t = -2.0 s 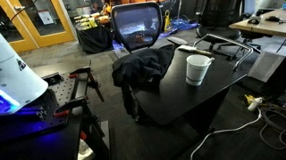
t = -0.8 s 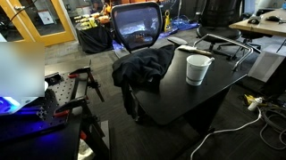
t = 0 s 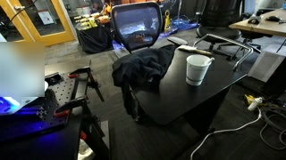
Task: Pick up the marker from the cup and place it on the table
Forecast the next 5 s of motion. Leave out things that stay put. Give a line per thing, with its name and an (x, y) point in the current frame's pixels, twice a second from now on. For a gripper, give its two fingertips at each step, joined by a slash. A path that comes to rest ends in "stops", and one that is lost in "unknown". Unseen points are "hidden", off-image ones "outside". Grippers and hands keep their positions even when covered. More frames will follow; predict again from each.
gripper: outside (188, 14)/(181, 8) (187, 24)/(182, 16) (187, 26)/(182, 18) (190, 39)/(187, 29) (197, 50)/(194, 39) (196, 56)/(194, 49) (196, 58)/(194, 52) (198, 59)/(197, 53) (201, 62)/(200, 56) (203, 66)/(201, 60)

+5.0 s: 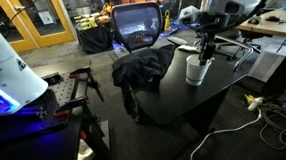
marker with blue cap: (202, 68) (202, 68) (201, 68) (201, 62) (202, 51) (202, 36) (200, 27) (197, 29) (198, 38) (198, 45) (198, 52)
gripper: (203, 66)/(201, 60) (203, 68)/(202, 64) (201, 67)/(201, 65) (202, 62)/(201, 60) (203, 50)/(203, 49) (203, 34)/(203, 33) (202, 23)/(202, 23) (198, 27)/(197, 26) (200, 35)/(199, 35) (198, 44)/(197, 44) (197, 52)/(196, 52)

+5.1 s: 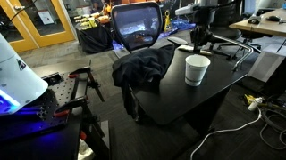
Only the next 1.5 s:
gripper: (197, 54)/(196, 53) (199, 58)/(197, 57) (205, 53)/(197, 51) (211, 38)/(198, 36)

